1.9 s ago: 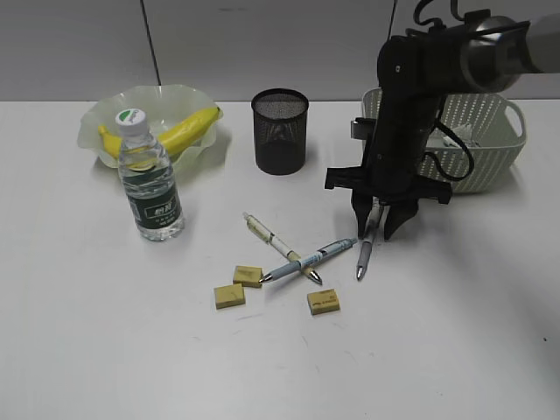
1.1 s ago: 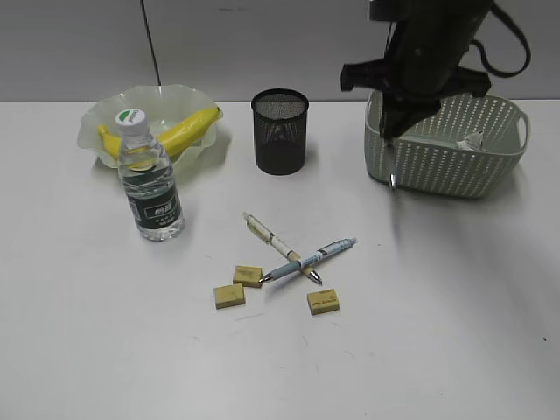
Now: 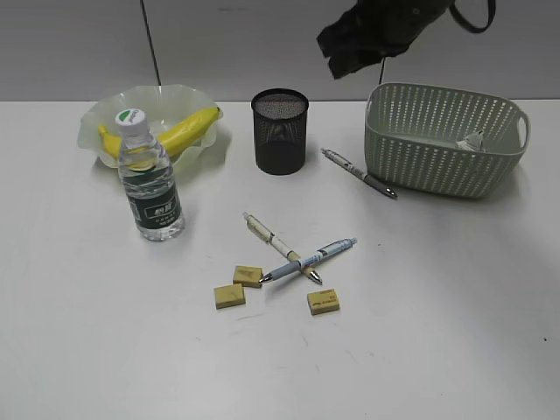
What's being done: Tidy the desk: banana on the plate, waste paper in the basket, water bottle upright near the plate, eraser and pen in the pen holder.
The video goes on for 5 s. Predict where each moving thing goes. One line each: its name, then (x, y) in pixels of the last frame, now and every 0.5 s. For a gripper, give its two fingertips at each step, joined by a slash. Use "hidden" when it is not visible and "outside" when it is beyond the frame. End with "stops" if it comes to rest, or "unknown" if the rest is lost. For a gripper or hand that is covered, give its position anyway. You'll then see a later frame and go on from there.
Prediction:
green woven plastic basket: (445, 141) (446, 141) (446, 141) (448, 139) (453, 135) (460, 129) (456, 128) (450, 129) stops
robot's right gripper: (336, 70)/(349, 66) (309, 151)/(336, 135) (319, 178)/(344, 159) (341, 170)/(367, 151) (344, 171)/(367, 155) (358, 173)/(358, 172) (356, 145)/(357, 145) (323, 165)/(340, 143) (326, 166)/(345, 144) (342, 175)/(361, 157) (352, 167)/(353, 166)

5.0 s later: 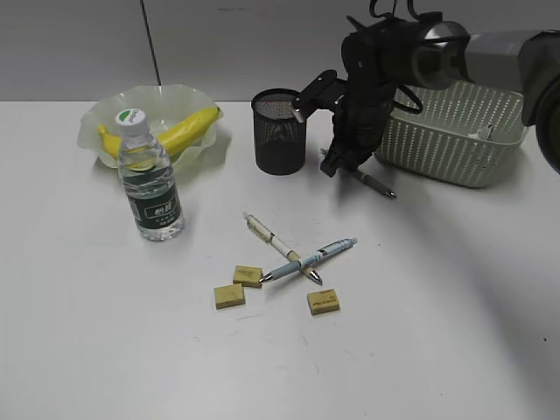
robot's right gripper: (352, 168)/(353, 166) (352, 152)/(353, 151) (340, 169)/(359, 150) (342, 176)/(362, 156) (345, 178)/(365, 157) (349, 180)/(367, 161) (340, 188)/(357, 170) (345, 184)/(363, 166) (363, 198)/(379, 184) (352, 172)/(366, 155) (343, 156)/(357, 139)

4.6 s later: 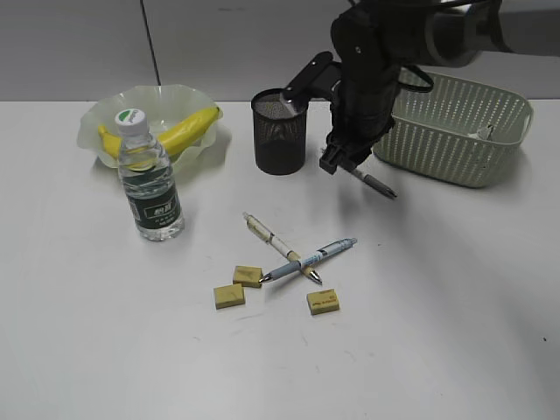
grey and white pen: (359, 173) (359, 173) (359, 173) (359, 173) (362, 173) (364, 172) (366, 165) (362, 121) (332, 67) (303, 39) (299, 47)
robot's right gripper: (349, 165)/(363, 149) (344, 160)/(359, 142) (343, 170)/(361, 148) (350, 181)/(368, 161) (349, 178)/(363, 161) (357, 175)/(360, 170) (362, 165)/(366, 161) (360, 128)/(365, 124) (326, 68)/(331, 65) (295, 32)/(301, 29) (299, 46)/(305, 44)

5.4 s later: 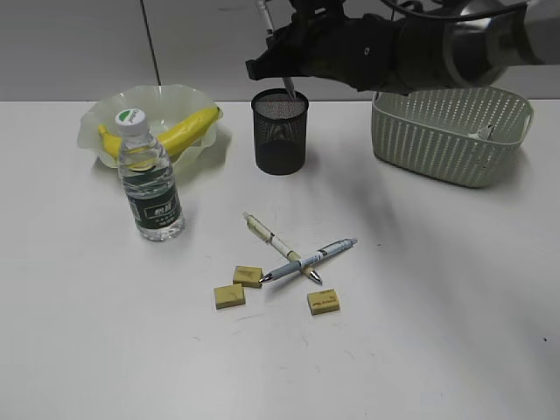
grey and white pen: (277, 48) (280, 80) (278, 109) (274, 119) stops
robot's right gripper: (276, 45)/(282, 43) (277, 74)/(283, 72) (275, 92)/(286, 88) (260, 100)/(293, 87) (260, 73)/(293, 53) (311, 71)/(338, 37) (374, 70)/(412, 38) (519, 12)/outside outside stops

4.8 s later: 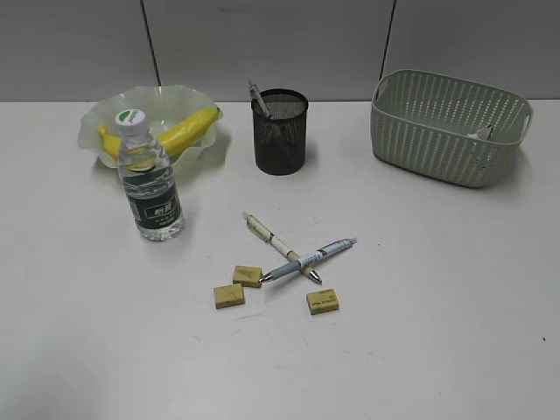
light blue pen: (308, 260) (308, 260) (308, 260) (308, 260) (308, 260) (307, 259) (306, 259) (312, 214) (325, 128) (305, 42) (304, 18)
robot's left gripper: outside (54, 186)/(89, 196) (207, 150)/(241, 165) (274, 193)/(304, 213) (300, 215)/(328, 233) (305, 242)/(332, 263) (306, 254)/(316, 262) (321, 236)/(326, 240) (340, 129)/(347, 132) (319, 21)/(326, 23) outside

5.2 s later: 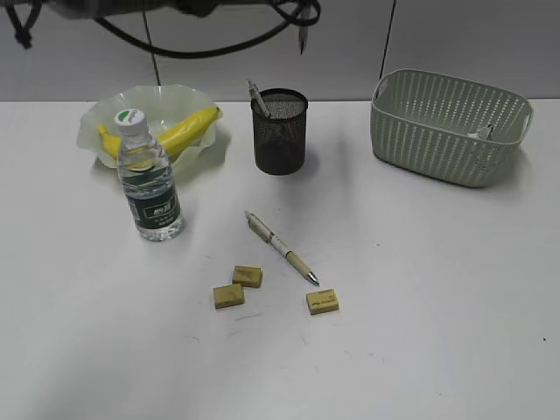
light blue pen: (304, 7) (292, 44) (286, 80) (287, 103) (288, 109) (288, 115) (288, 115) (288, 115) (288, 115) (288, 115) hidden
robot's left gripper: outside (283, 29)/(290, 28) (290, 72)/(296, 72) (281, 37)/(307, 36) outside outside outside outside stops
robot's right gripper: outside outside outside outside outside outside outside (549, 207)/outside (548, 182)/outside (452, 87)/(503, 49) (304, 151)/(338, 121)

